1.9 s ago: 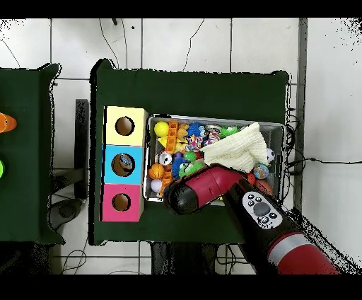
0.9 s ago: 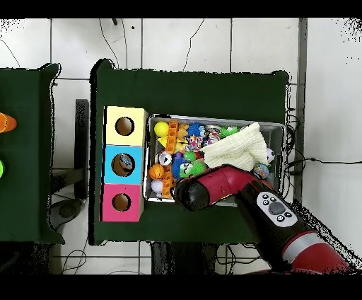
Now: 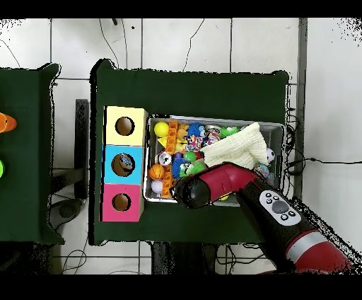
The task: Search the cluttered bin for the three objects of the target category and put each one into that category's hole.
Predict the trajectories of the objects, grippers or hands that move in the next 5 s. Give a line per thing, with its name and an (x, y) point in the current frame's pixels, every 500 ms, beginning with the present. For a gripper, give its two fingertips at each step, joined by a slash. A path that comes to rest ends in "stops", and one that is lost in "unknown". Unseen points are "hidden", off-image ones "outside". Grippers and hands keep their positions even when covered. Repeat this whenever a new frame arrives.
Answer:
crushed silver can: hidden hidden hidden hidden hidden hidden (191, 199) (194, 204) (184, 204) (169, 202) (157, 199)
green spiky ball: (193, 171) (193, 171) (193, 171) (192, 171) hidden hidden hidden hidden hidden hidden (184, 182)
gripper: (177, 188)/(185, 182) (177, 189)/(185, 183) (176, 187)/(184, 181) (178, 185)/(181, 183) (179, 185)/(180, 184) (184, 186)/(185, 185) (189, 188)/(190, 187) (193, 193)/(194, 193) (185, 195)/(186, 194) (169, 189)/(170, 189) (158, 187)/(159, 186)

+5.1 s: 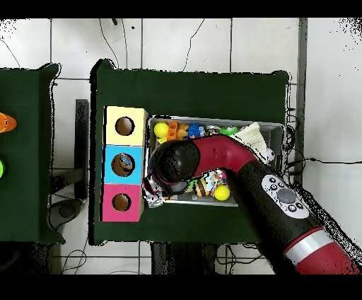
crushed silver can: (154, 199) (149, 196) (142, 190) (132, 184) (128, 178) (126, 170) hidden hidden hidden (126, 163) (126, 163)
green spiky ball: (184, 182) (179, 181) (175, 176) (172, 170) (169, 167) (165, 165) (164, 164) (167, 165) stops
gripper: (156, 187)/(158, 186) (149, 183)/(150, 183) (143, 178)/(144, 178) (132, 173)/(133, 172) (124, 169)/(125, 168) (130, 157)/(131, 156) (130, 157)/(131, 156) (123, 161)/(130, 157) (122, 161)/(132, 154) (126, 157)/(136, 151) (130, 150)/(140, 145)

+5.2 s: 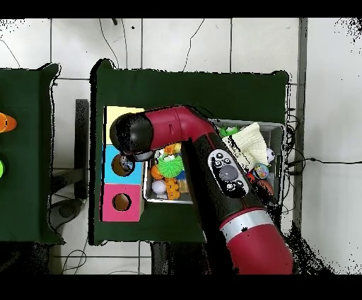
gripper: (132, 146)/(142, 141) (138, 136)/(150, 131) (154, 131)/(166, 126) (181, 129)/(193, 126) (212, 132)/(223, 129) (235, 134)/(246, 130) (235, 136)/(246, 132) (231, 140)/(241, 136) (231, 143)/(241, 139) (233, 146)/(243, 141) (235, 150)/(245, 145)

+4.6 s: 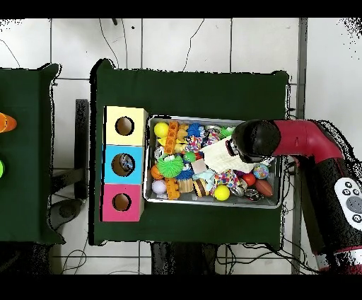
white knitted cloth: (238, 151) (238, 151) (238, 151) (235, 150) (232, 149) (230, 148) (228, 147) (218, 148) (203, 150) (193, 152) (190, 152)
gripper: (233, 146)/(243, 141) (237, 151)/(246, 146) (245, 159)/(254, 154) (235, 154)/(244, 150) (224, 148)/(233, 143) (228, 143)/(228, 143) (226, 142)/(226, 142) (216, 144)/(216, 144) (189, 151)/(189, 151) (174, 158)/(174, 158) (172, 158)/(172, 158)

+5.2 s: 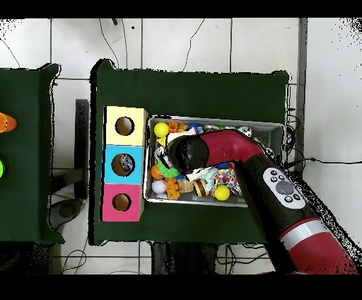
white knitted cloth: (189, 152) (188, 151) (188, 151) (188, 151) (190, 151) (195, 153) (202, 153) (212, 153) (219, 154) (225, 154) (228, 154)
gripper: (172, 154)/(172, 154) (171, 150)/(171, 150) (171, 150)/(171, 150) (171, 150)/(171, 150) (173, 151)/(173, 151) (184, 155)/(184, 155) (198, 154)/(198, 154) (212, 152)/(212, 152) (226, 152)/(226, 152) (239, 150)/(239, 150) (243, 148)/(243, 148)

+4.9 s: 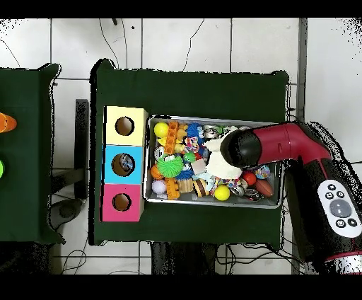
white knitted cloth: (227, 154) (230, 154) (236, 153) stops
gripper: (243, 149)/(243, 149) (247, 148)/(247, 148) (255, 147)/(255, 147) (254, 147)/(257, 144) (242, 144)/(251, 136) (223, 135)/(232, 127) (200, 134)/(208, 125) (199, 141)/(207, 132) (210, 147)/(218, 138) (209, 143)/(217, 134) (203, 140)/(211, 133)

